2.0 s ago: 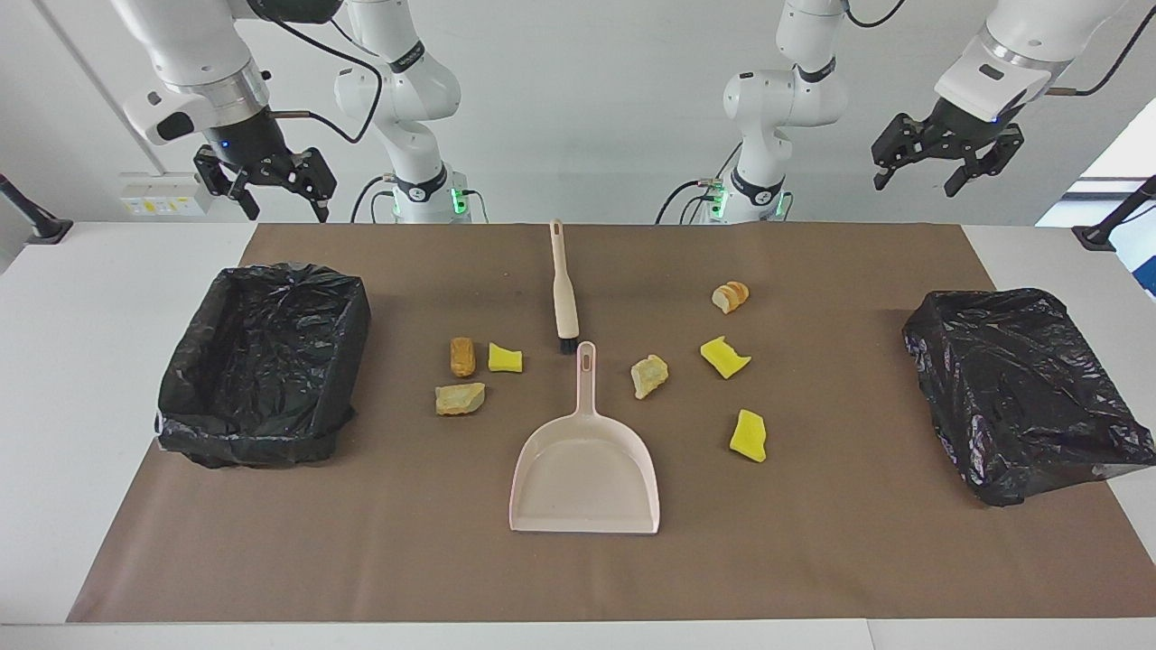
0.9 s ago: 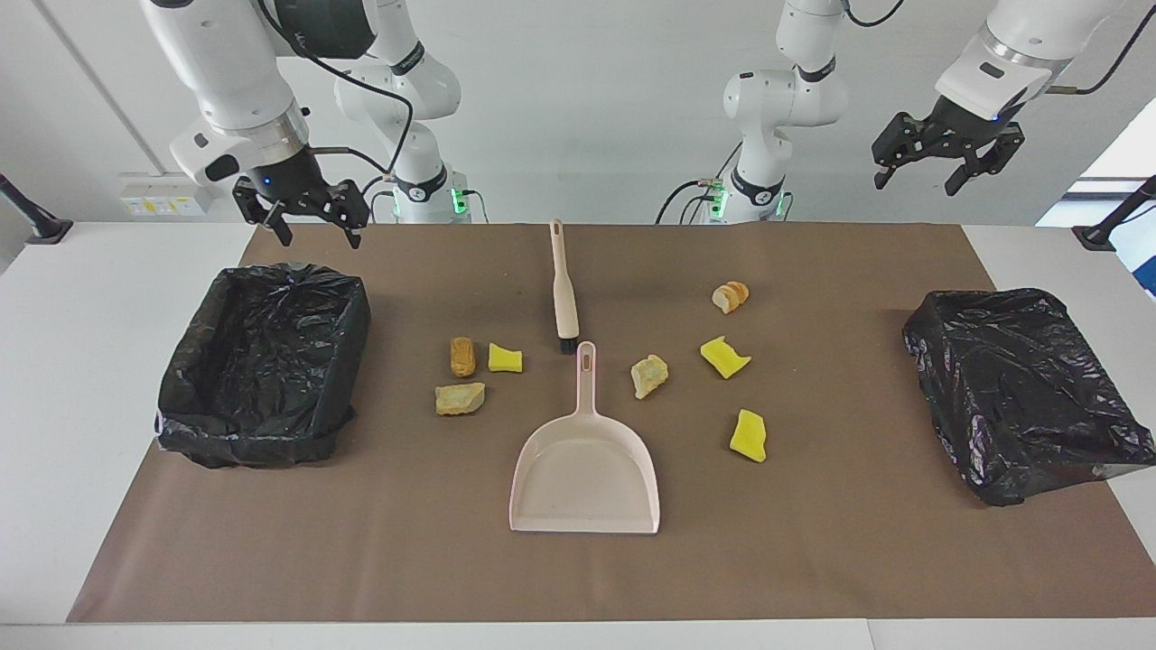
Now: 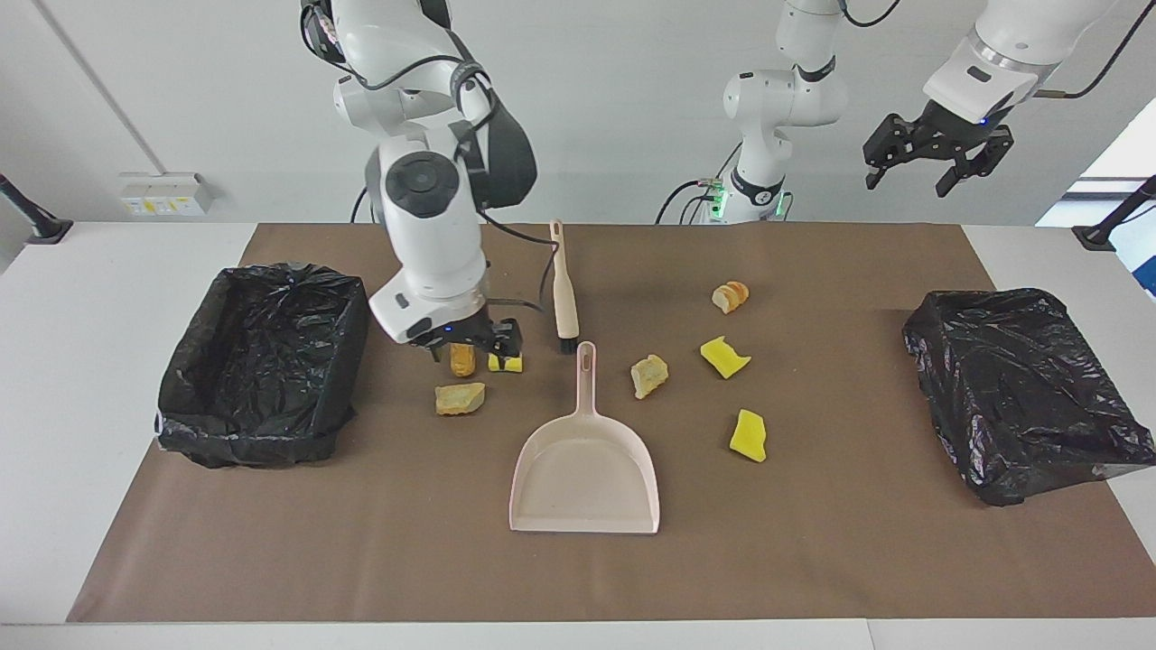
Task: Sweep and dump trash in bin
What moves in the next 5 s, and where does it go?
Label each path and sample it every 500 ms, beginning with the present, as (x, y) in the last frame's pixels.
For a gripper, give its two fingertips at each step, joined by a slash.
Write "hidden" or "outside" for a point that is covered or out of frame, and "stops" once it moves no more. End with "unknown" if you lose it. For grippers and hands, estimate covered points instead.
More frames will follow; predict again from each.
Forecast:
pink dustpan: (585, 464) (585, 464) (585, 464) (585, 464) (587, 464) (579, 464) (564, 463) (521, 454) (505, 445) stops
beige hand brush: (564, 292) (564, 292) hidden hidden hidden hidden (564, 292) (564, 292) (564, 292) (567, 297) (591, 318)
robot's left gripper: (873, 185)/(939, 191) (777, 189)/(840, 200) (716, 197)/(775, 208) (720, 200)/(779, 210) (715, 209)/(771, 218) (675, 228)/(728, 234) (611, 228)/(661, 233) (548, 240)/(592, 244) (543, 253)/(579, 256) (557, 260)/(569, 261) (582, 286)/(594, 286)
robot's right gripper: (443, 358)/(502, 365) (526, 365)/(581, 369) (545, 370)/(597, 370) (547, 371)/(599, 369) (553, 375)/(594, 372) (559, 376)/(576, 375) (525, 378)/(543, 372) (433, 372)/(451, 361) (414, 378)/(428, 365) (412, 379)/(425, 365) (406, 380)/(419, 366)

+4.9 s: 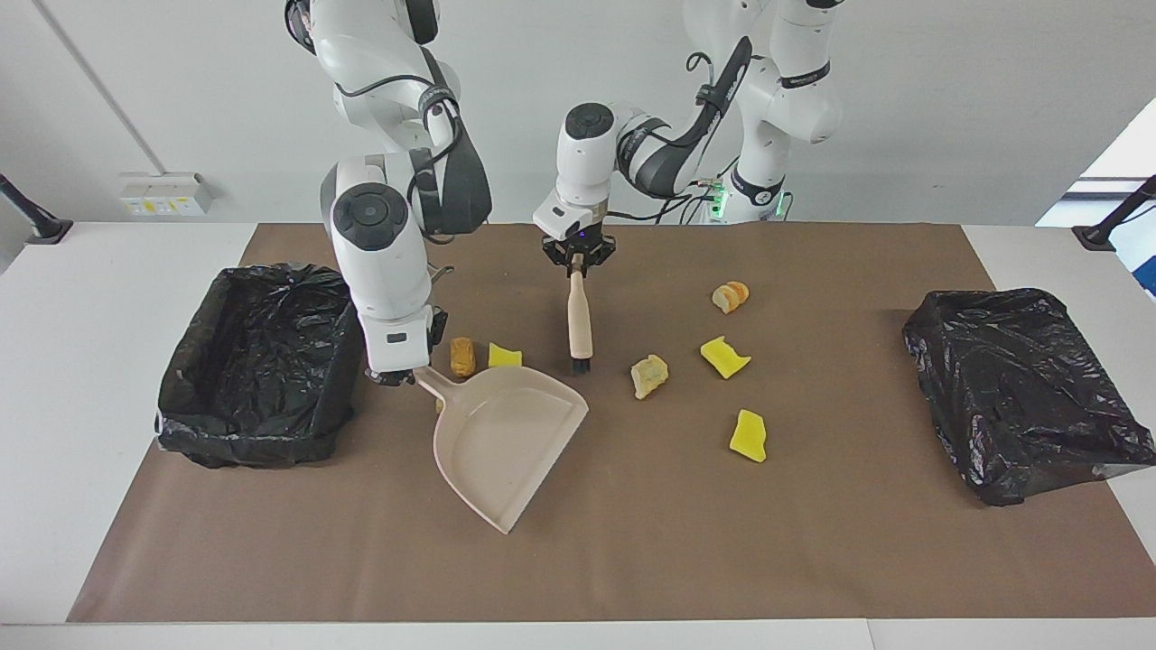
pink dustpan: (504, 441) (506, 419) (523, 379) (553, 361) (588, 343) (606, 336) stops
beige hand brush: (578, 312) (638, 341) (681, 329) (715, 302) (750, 281) (773, 287) (765, 306) (720, 312) (660, 302) (666, 279) (728, 256)
small croissant piece: (648, 376) (666, 374) (706, 358) (724, 345) (744, 330) (729, 335) (722, 338) (693, 333) (658, 320) (630, 316) (630, 318)
yellow sponge piece: (724, 356) (724, 356) (738, 354) (753, 349) (766, 345) (761, 342) (755, 346) (710, 352) (640, 342) (600, 331) (598, 330)
robot's left gripper: (571, 277)/(583, 277) (618, 301)/(630, 299) (654, 287)/(666, 283) (680, 250)/(692, 245) (713, 240)/(724, 234) (741, 247)/(752, 240) (734, 268)/(746, 263) (709, 277)/(721, 276) (650, 261)/(663, 262) (654, 235)/(667, 235) (706, 210)/(718, 207)
robot's right gripper: (409, 380)/(423, 365) (409, 378)/(419, 362) (431, 357)/(437, 341) (474, 341)/(478, 326) (511, 334)/(513, 320) (530, 326)/(533, 312) stops

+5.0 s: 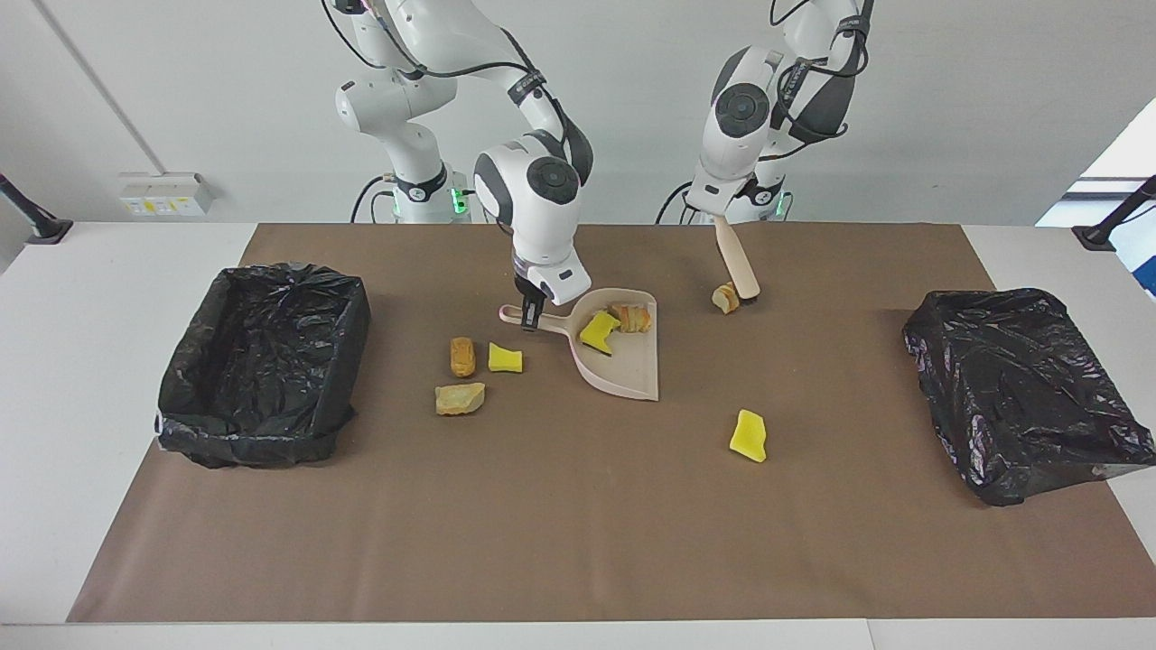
beige hand brush: (733, 255) (741, 258) (712, 290) (657, 306) (643, 309) (706, 351) (778, 406) (780, 427) (733, 397) (670, 348) (657, 323)
striped bread roll piece: (730, 296) (730, 296) (702, 318) (641, 342) (620, 355) (621, 356) (617, 353) (617, 348) (610, 345) (598, 342) (592, 341)
yellow sponge piece: (598, 330) (598, 330) (598, 330) (595, 330) (589, 332) (589, 332) (584, 329) (586, 325) (589, 317) (592, 308) (592, 304)
yellow sponge piece: (748, 435) (748, 435) (748, 435) (748, 435) (748, 435) (748, 435) (748, 435) (745, 432) (704, 398) (645, 349) (624, 335)
robot's left gripper: (708, 210)/(720, 206) (710, 219)/(720, 213) (681, 261)/(691, 255) (628, 271)/(640, 269) (622, 263)/(634, 262) (690, 300)/(703, 300) (776, 351)/(790, 353) (799, 380)/(813, 386) (753, 350)/(765, 356) (679, 294)/(690, 300) (657, 282)/(669, 285)

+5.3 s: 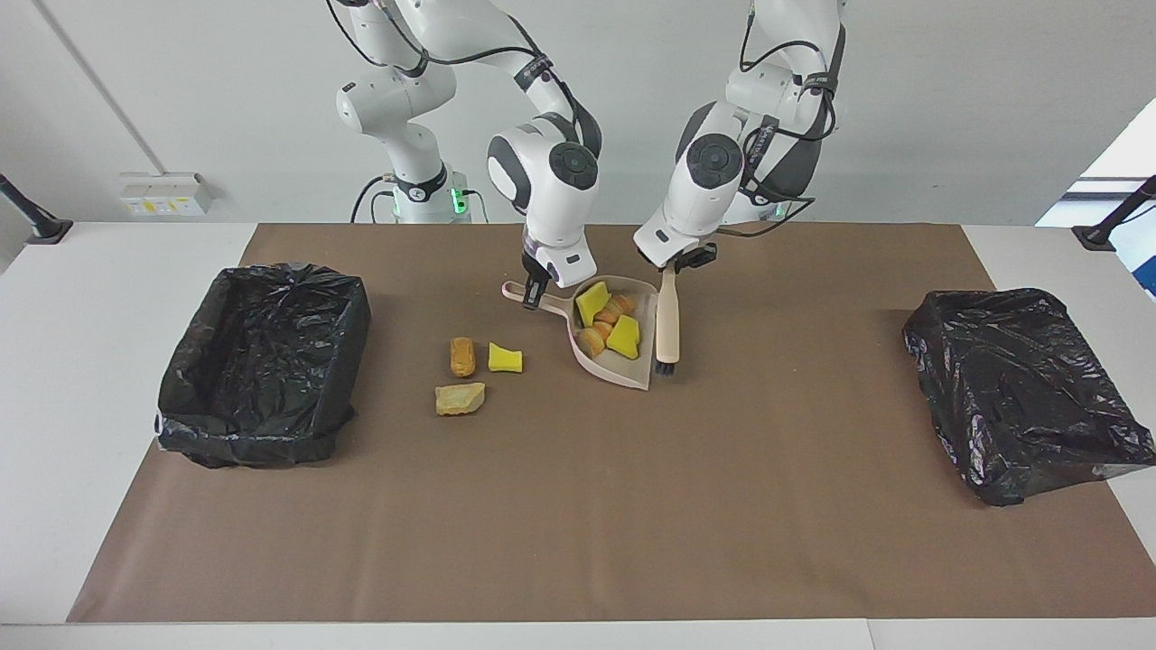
pink dustpan: (607, 327) (593, 330) (473, 322) (323, 310) (219, 313) (185, 323) (175, 332) (165, 325) (157, 323) (158, 312) (219, 314)
beige hand brush: (667, 316) (684, 288) (648, 268) (624, 255) (615, 252) stops
small croissant piece: (616, 309) (605, 309) (496, 299) (352, 286) (248, 291) (227, 306) (237, 320) (235, 316) (245, 329) (251, 338) (251, 338)
striped bread roll piece: (591, 341) (575, 341) (452, 333) (299, 320) (194, 322) (182, 337) (204, 354) (201, 349) (225, 358) (240, 365) (240, 365)
yellow sponge piece: (592, 303) (578, 302) (461, 287) (312, 272) (211, 276) (192, 291) (202, 307) (202, 302) (228, 306) (243, 309) (241, 309)
yellow sponge piece: (623, 338) (609, 339) (491, 333) (340, 320) (236, 324) (230, 344) (263, 367) (249, 372) stops
robot's left gripper: (661, 270)/(674, 271) (674, 238)/(687, 238) (638, 230)/(650, 230) (605, 219)/(617, 218) (605, 220)/(616, 219) (599, 220)/(620, 219) (598, 225)/(641, 226) (667, 233)/(720, 236) (781, 195)/(844, 203) (830, 177)/(897, 184) (859, 172)/(927, 181)
robot's right gripper: (530, 308)/(534, 295) (510, 303)/(516, 291) (390, 284)/(400, 270) (213, 271)/(226, 256) (88, 261)/(104, 248) (73, 283)/(87, 268) (55, 291)/(68, 276) (39, 283)/(51, 268) (29, 286)/(40, 269) (9, 268)/(20, 251) (77, 240)/(97, 228)

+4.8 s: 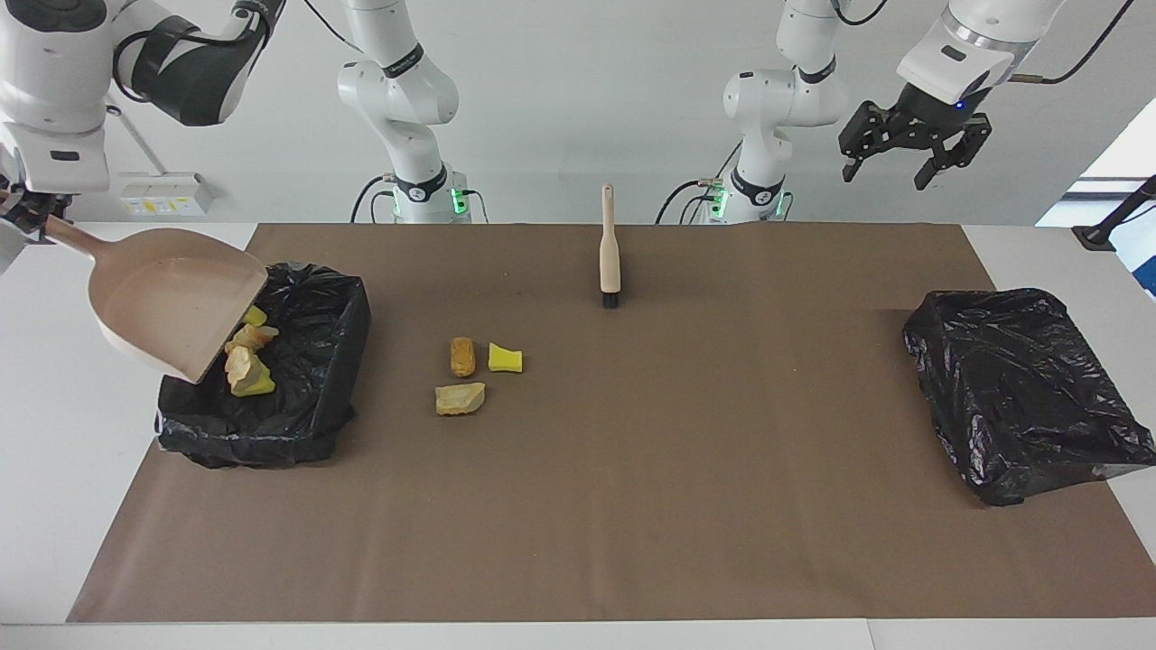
pink dustpan: (168, 296) (309, 346) (444, 359) (549, 395) (614, 426) (629, 444) stops
robot's left gripper: (851, 177)/(918, 184) (864, 169)/(932, 178) (863, 169)/(931, 177) (862, 165)/(930, 174) (862, 165)/(930, 174) (862, 165)/(930, 174) (862, 166)/(930, 174) (861, 189)/(930, 198) (780, 267)/(845, 279) (669, 337)/(726, 347) (622, 370)/(674, 376)
robot's right gripper: (34, 235)/(51, 221) (226, 252)/(248, 245) (424, 262)/(444, 261) (560, 308)/(578, 311) (617, 345)/(635, 347) (619, 359)/(636, 359) (602, 345)/(646, 346) (559, 243)/(612, 243) (576, 210)/(622, 208) (589, 213)/(631, 213) (591, 212)/(629, 213)

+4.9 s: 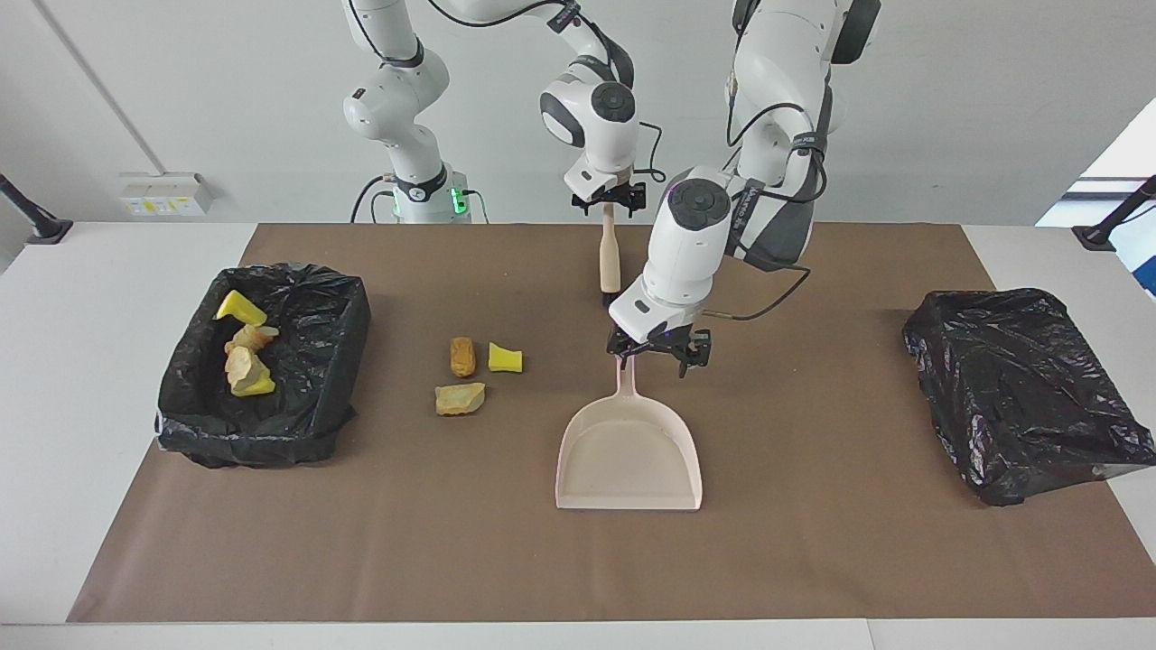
pink dustpan: (629, 446) (629, 446) (634, 449) (642, 434) (645, 391) (630, 359) (626, 351) (623, 347) (626, 355) stops
beige hand brush: (609, 251) (607, 251) (595, 256) (513, 255) (427, 312) (440, 337) (502, 326) (560, 310) (496, 324) (480, 371) (556, 347)
brown nugget: (462, 356) (462, 356) (462, 356) (462, 356) (462, 356) (462, 356) (545, 338) (626, 322) (604, 345) (609, 359) (627, 350)
small yellow sponge piece: (504, 358) (504, 358) (504, 358) (504, 358) (504, 358) (504, 358) (559, 358) (612, 359) (613, 377) (621, 388) (621, 388)
pale bread chunk: (459, 397) (459, 397) (459, 397) (459, 397) (459, 397) (462, 399) (492, 389) (523, 382) (522, 383) (529, 381) (583, 348)
robot's left gripper: (625, 367)/(679, 374) (604, 380)/(653, 384) (626, 391)/(643, 392) (656, 375)/(673, 380) (687, 341)/(699, 353) (677, 323)/(685, 336) (662, 318)/(668, 331) (666, 315)/(673, 327) (674, 324)/(680, 337) stops
robot's right gripper: (589, 213)/(629, 215) (604, 215)/(618, 215) (598, 215)/(609, 217) (509, 206)/(522, 208) (414, 261)/(427, 263) (425, 291)/(438, 291) (492, 284)/(505, 283) (547, 264)/(559, 261) (473, 272)/(486, 270) (448, 326)/(461, 324) (540, 295)/(552, 291)

